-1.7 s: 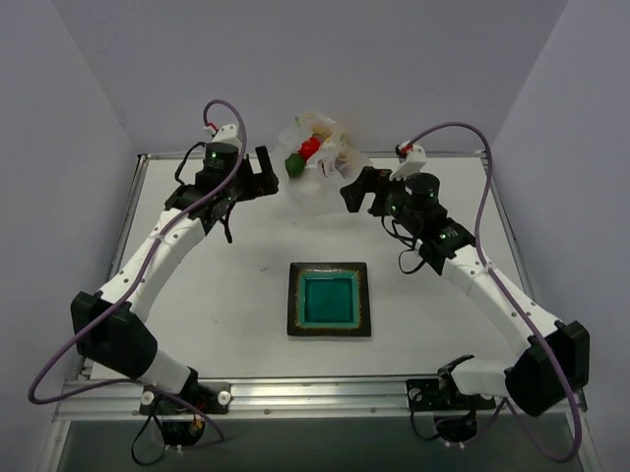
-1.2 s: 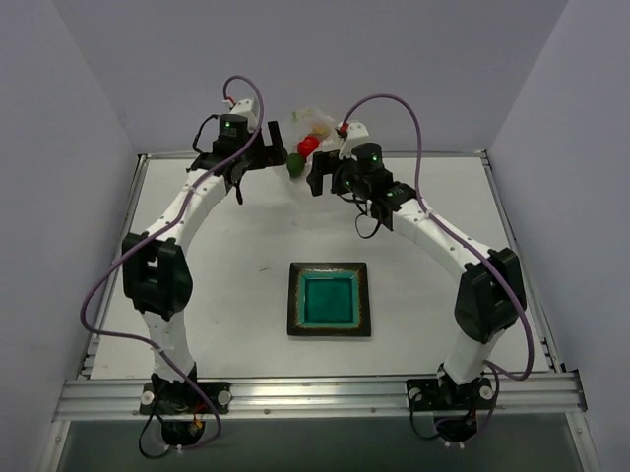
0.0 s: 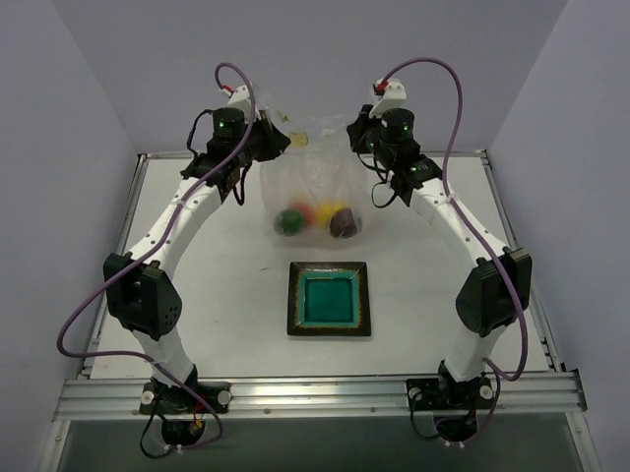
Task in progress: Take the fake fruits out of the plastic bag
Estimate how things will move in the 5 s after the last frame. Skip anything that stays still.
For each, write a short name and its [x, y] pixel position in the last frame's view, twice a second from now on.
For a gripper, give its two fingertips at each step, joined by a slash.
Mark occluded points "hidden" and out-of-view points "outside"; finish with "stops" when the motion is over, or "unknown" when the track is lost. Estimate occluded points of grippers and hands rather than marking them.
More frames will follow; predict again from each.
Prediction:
translucent plastic bag: [313, 175] [316, 173] [324, 178] [330, 202] [332, 213] [331, 213] [330, 209] [330, 208] [330, 208] [331, 206] [333, 204]
bright red round fruit: [301, 214] [303, 194] [319, 193] [321, 205] [324, 210] [329, 210] [322, 205] stops
dark red apple: [344, 223] [339, 211] [349, 213] [355, 229] [350, 221] [347, 217] stops
yellow pear: [330, 212] [331, 193] [343, 193] [346, 205] [346, 207] [348, 204] [348, 201] stops
green round fruit: [288, 222] [289, 210] [300, 210] [303, 226] [310, 225] [313, 226] [308, 223] hidden [307, 222] stops
robot's left gripper: [290, 139]/[290, 139] [289, 180]/[289, 180] [295, 176]/[295, 176] [290, 200]/[290, 200] [290, 226]/[290, 226] [266, 241]/[293, 232] [242, 249]/[274, 244] [299, 218]/[319, 223] [294, 195]/[319, 198] [285, 188]/[313, 189] [300, 187]/[301, 187]
robot's right gripper: [349, 127]/[349, 127] [355, 176]/[355, 176] [367, 158]/[367, 158] [371, 209]/[371, 209] [373, 220]/[373, 220] [373, 224]/[387, 228] [374, 206]/[399, 213] [374, 200]/[396, 203] [351, 181]/[352, 181] [345, 176]/[366, 174] [354, 185]/[355, 185]

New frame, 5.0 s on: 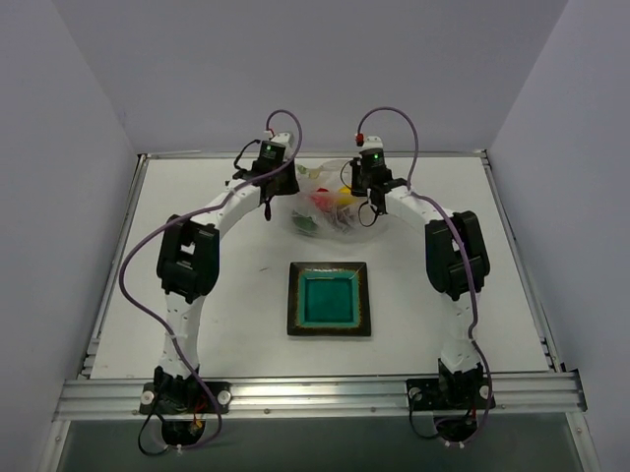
translucent plastic bag: [333, 204] [325, 208] [320, 208] [323, 205] [324, 205] [326, 205] [324, 206] [321, 208] [320, 205] stops
dark red apple: [343, 217] [341, 221] [341, 223] [341, 222] [341, 222] [341, 222] [339, 222] [336, 221] [335, 220] [332, 223] [331, 225]
robot's left gripper: [300, 186]/[300, 186] [281, 200]/[281, 200] [270, 213]/[272, 212] [287, 207]/[306, 206] [303, 186]/[328, 192] [304, 183]/[306, 183] [272, 177]/[272, 177] [269, 191]/[269, 191] [260, 189]/[285, 183] [278, 205]/[305, 197] [293, 219]/[317, 209]
robot's right gripper: [354, 185]/[355, 185] [359, 208]/[359, 208] [362, 204]/[362, 204] [358, 199]/[358, 199] [357, 198]/[357, 198] [356, 197]/[356, 197] [356, 196]/[356, 196] [362, 203]/[362, 203] [356, 199]/[356, 199] [357, 209]/[357, 209] [354, 201]/[356, 201]

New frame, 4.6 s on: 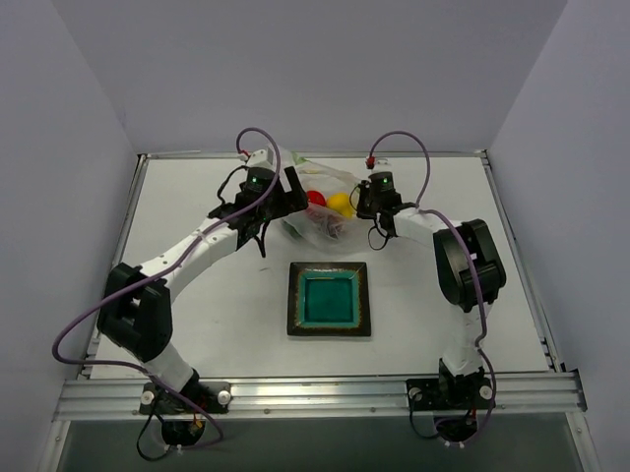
green round fruit: [293, 227] hidden hidden hidden hidden hidden hidden hidden [311, 237] stops
robot's left gripper: [281, 205]/[309, 196] [297, 217]/[313, 211] [305, 218]/[305, 218] [304, 234]/[304, 234] [305, 246]/[305, 246] [282, 226]/[305, 219] [272, 195]/[305, 190] [270, 223]/[294, 219] [279, 243]/[279, 243] [287, 232]/[298, 231] [302, 206]/[326, 205]
robot's right gripper: [357, 207]/[357, 207] [352, 202]/[359, 202] [332, 191]/[350, 189] [329, 171]/[329, 171] [330, 156]/[330, 156] [327, 167]/[345, 166] [326, 186]/[353, 185] [331, 223]/[355, 223] [361, 235]/[361, 235] stops

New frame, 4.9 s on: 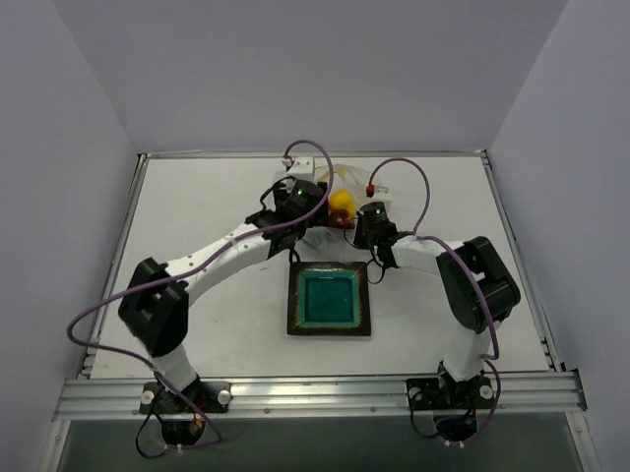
robot's left gripper: [298, 209]/[322, 209] [297, 212]/[312, 213] [282, 214]/[282, 214] [279, 213]/[279, 213] [288, 206]/[288, 206] [290, 208]/[290, 208] [292, 214]/[292, 214] [295, 213]/[295, 213] [297, 217]/[297, 217] [287, 210]/[307, 207] [294, 186]/[321, 188]
robot's right gripper: [357, 235]/[357, 235] [357, 236]/[357, 236] [366, 236]/[366, 236] [367, 237]/[372, 238] [356, 211]/[375, 212] [326, 187]/[346, 182] [362, 178]/[362, 178] [358, 184]/[381, 183] [348, 177]/[376, 177] [333, 207]/[343, 206] [343, 223]/[353, 223]

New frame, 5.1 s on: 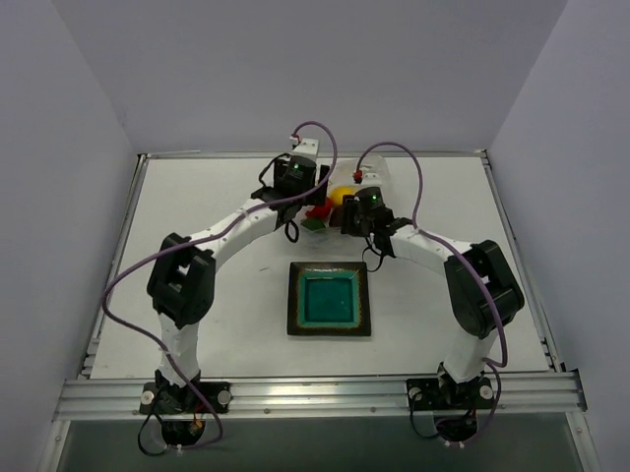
dark red apple: [342, 215] [343, 215] [341, 213] [342, 214] [342, 214] [341, 214] [340, 214] [340, 212] [343, 216] [332, 277] [329, 292]
robot's left gripper: [295, 187]/[321, 190] [300, 189]/[303, 190] [284, 177]/[285, 177] [270, 199]/[298, 198] [271, 217]/[300, 211] [273, 222]/[301, 215] [280, 221]/[297, 218] [287, 224]/[290, 223] [273, 228]/[298, 225] [263, 236]/[291, 235] [260, 238]/[288, 236]
robot's right gripper: [343, 222]/[353, 222] [350, 223]/[359, 223] [354, 225]/[363, 226] [348, 223]/[365, 224] [342, 217]/[362, 218] [332, 201]/[352, 200] [327, 213]/[352, 209] [331, 206]/[352, 203] [329, 208]/[352, 205] [319, 286]/[344, 279] [324, 207]/[346, 209]

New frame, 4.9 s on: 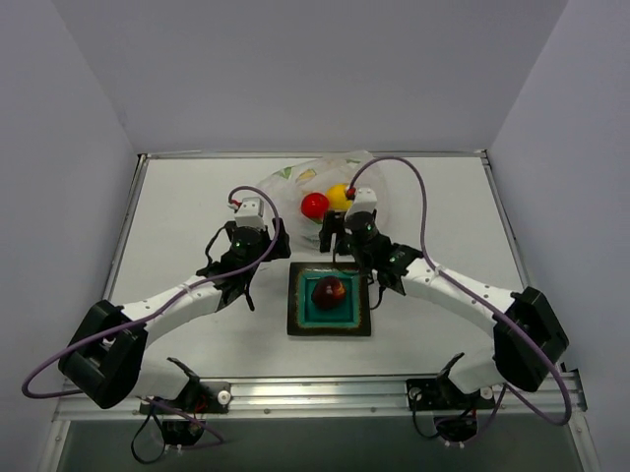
bright red round fruit: [315, 206] [315, 206] [314, 206] [314, 203] [324, 211] [342, 237] [352, 279] stops
robot's right gripper: [322, 235]/[345, 233] [313, 200]/[338, 207] [310, 195]/[334, 207] [311, 196]/[327, 204] [312, 189]/[330, 195] [343, 233]/[363, 235] [346, 268]/[365, 269] [335, 266]/[364, 267] [323, 203]/[345, 204] [331, 193]/[355, 196] [322, 190]/[347, 193]

